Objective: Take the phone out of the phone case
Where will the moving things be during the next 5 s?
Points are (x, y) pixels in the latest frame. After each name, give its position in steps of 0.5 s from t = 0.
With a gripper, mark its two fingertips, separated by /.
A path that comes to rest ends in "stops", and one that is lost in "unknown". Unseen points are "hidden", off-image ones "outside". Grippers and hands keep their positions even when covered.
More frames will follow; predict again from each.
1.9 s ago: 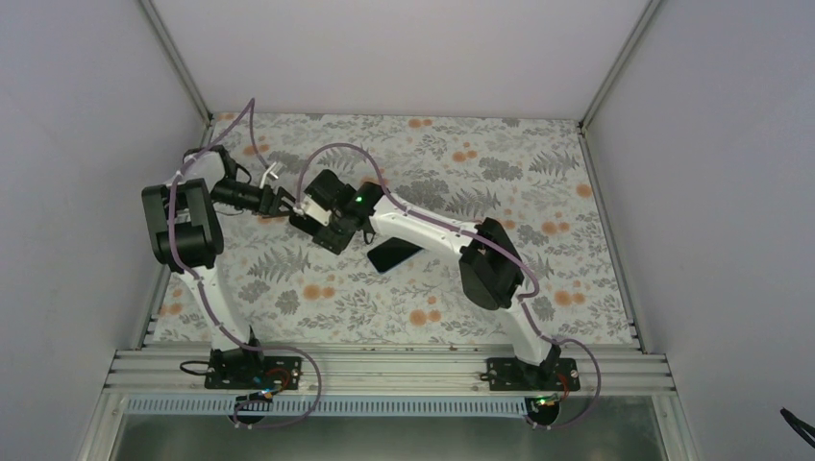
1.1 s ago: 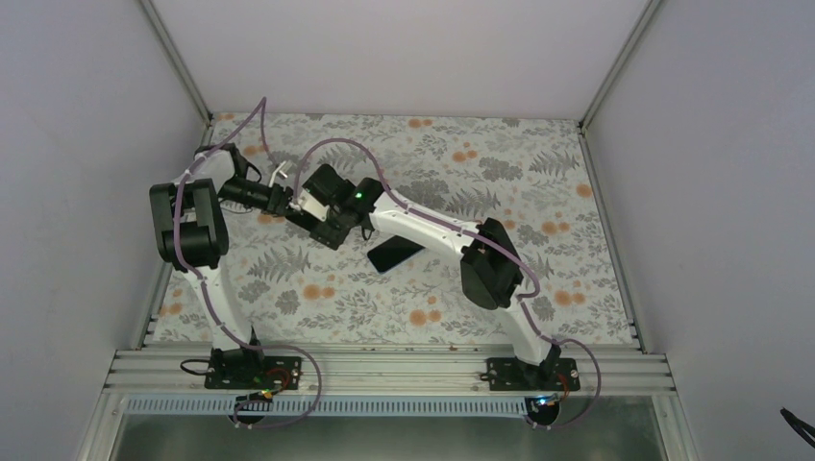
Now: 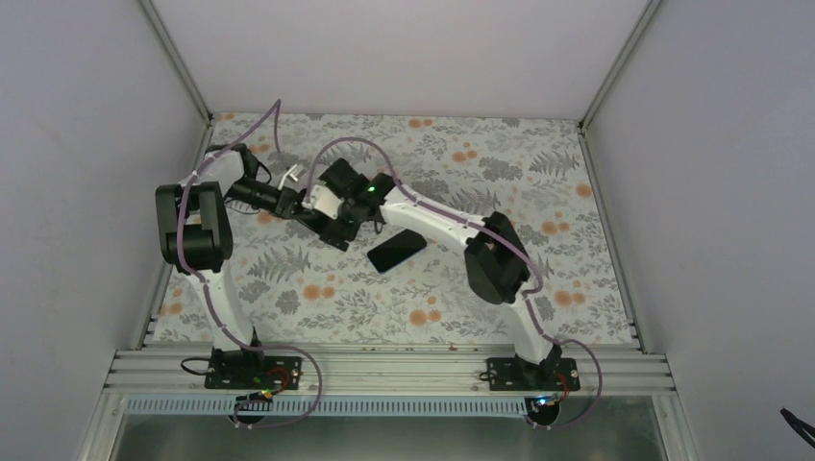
black phone case: (323, 225) (348, 199) (361, 210) (365, 218) (365, 218) (365, 218) (363, 215) (369, 226) stops
teal phone: (323, 225) (348, 199) (361, 210) (365, 218) (365, 218) (365, 218) (363, 215) (369, 226) stops
robot's left gripper: (316, 215)/(317, 215) (341, 196)/(341, 198) (356, 208)/(356, 210) (359, 214)/(359, 217) (359, 215)/(359, 218) (359, 215)/(359, 218) (358, 214)/(358, 217) (364, 225)/(363, 228) stops
robot's right gripper: (328, 240)/(344, 206) (394, 225)/(402, 188) (398, 233)/(403, 197) (399, 235)/(403, 201) (402, 242)/(402, 210) (398, 236)/(398, 206) (399, 231)/(401, 201) (396, 210)/(401, 180) (423, 245)/(425, 212) (407, 243)/(409, 210) (403, 239)/(405, 207)

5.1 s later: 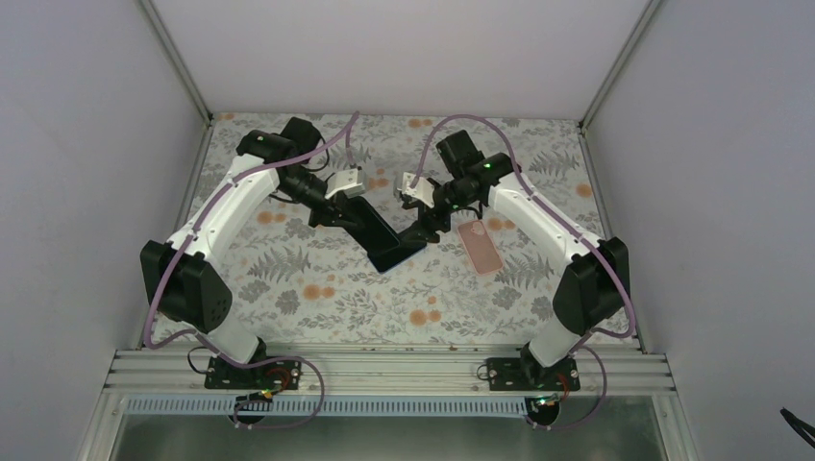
black phone case: (369, 225) (368, 225) (364, 222) (361, 222) (357, 225) (352, 212) (346, 194) (363, 170) (385, 135) (399, 112) (399, 104)
teal phone: (369, 225) (368, 225) (364, 222) (361, 222) (357, 225) (352, 212) (346, 194) (363, 170) (385, 135) (399, 112) (399, 104)
robot's left gripper: (363, 222)/(363, 225) (363, 222)/(363, 225) (360, 219)/(360, 222) (358, 214)/(358, 217) (357, 226)/(357, 229) (349, 207)/(349, 209) (344, 185)/(347, 194) (313, 102)/(338, 140) (363, 119)/(387, 160) (389, 132)/(411, 169) (389, 124)/(413, 157)
robot's right gripper: (403, 239)/(405, 208) (401, 241)/(402, 210) (397, 233)/(402, 202) (392, 225)/(397, 193) (378, 242)/(379, 212) (370, 225)/(367, 207) (365, 209)/(365, 207) (383, 191)/(383, 190) (403, 148)/(403, 148) (410, 134)/(411, 134) (409, 128)/(410, 127)

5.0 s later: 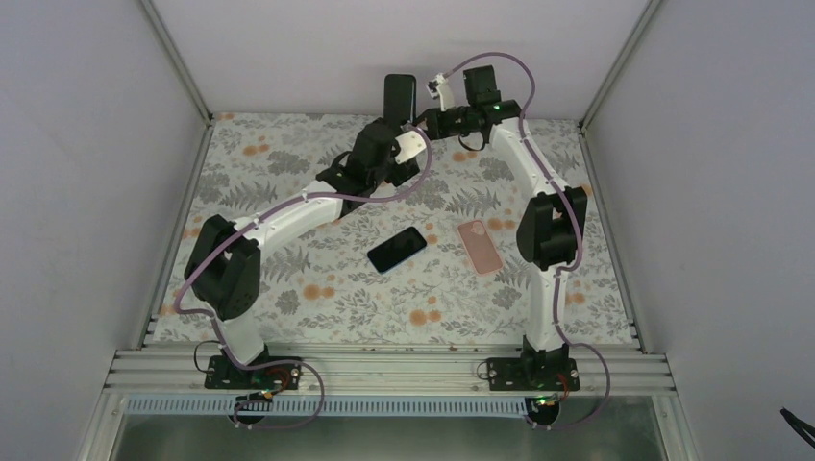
black phone case: (399, 103) (395, 107) (389, 111) (384, 107) (387, 103) (391, 108) (397, 110) (423, 114) (446, 129) (450, 176) (441, 209)
teal phone: (399, 103) (395, 107) (389, 111) (384, 107) (386, 103) (390, 107) (389, 108) (379, 124) (327, 211) (319, 227) (318, 227)
robot's left gripper: (388, 123)/(413, 157) (384, 117)/(411, 149) (383, 116)/(407, 144) (381, 124)/(397, 140) (380, 125)/(387, 132) (380, 126)/(381, 127) (381, 128)/(382, 129) (360, 123)/(361, 124) (351, 144)/(351, 144) (332, 157)/(335, 160) (321, 147)/(343, 175)
robot's right gripper: (409, 128)/(410, 128) (405, 132)/(406, 131) (399, 136)/(400, 136) (394, 131)/(395, 131) (393, 127)/(394, 127) (390, 130)/(391, 130) (397, 129)/(398, 128) (452, 128)/(453, 128) (463, 144)/(464, 143) (464, 198)/(465, 198) (455, 221)/(456, 220)

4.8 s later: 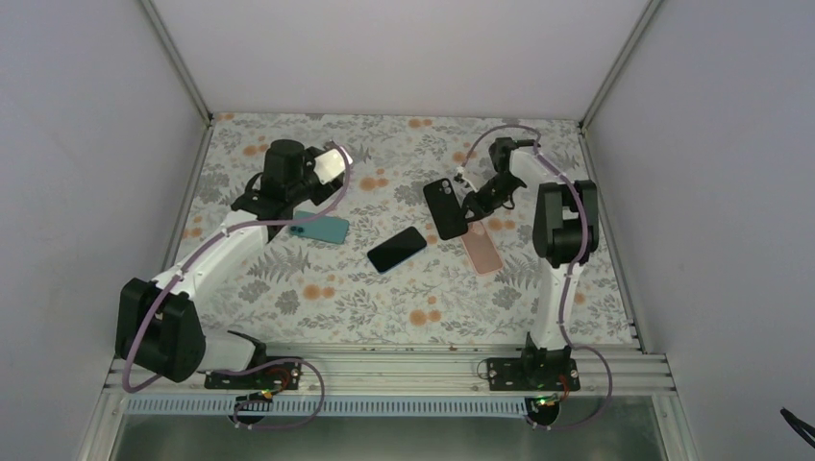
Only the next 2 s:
robot's left gripper: (326, 154)/(341, 173) (319, 142)/(346, 177) (320, 138)/(346, 174) stops
robot's right gripper: (460, 222)/(461, 221) (444, 218)/(455, 214) (454, 200)/(476, 185) (465, 206)/(493, 186) (468, 202)/(497, 183)

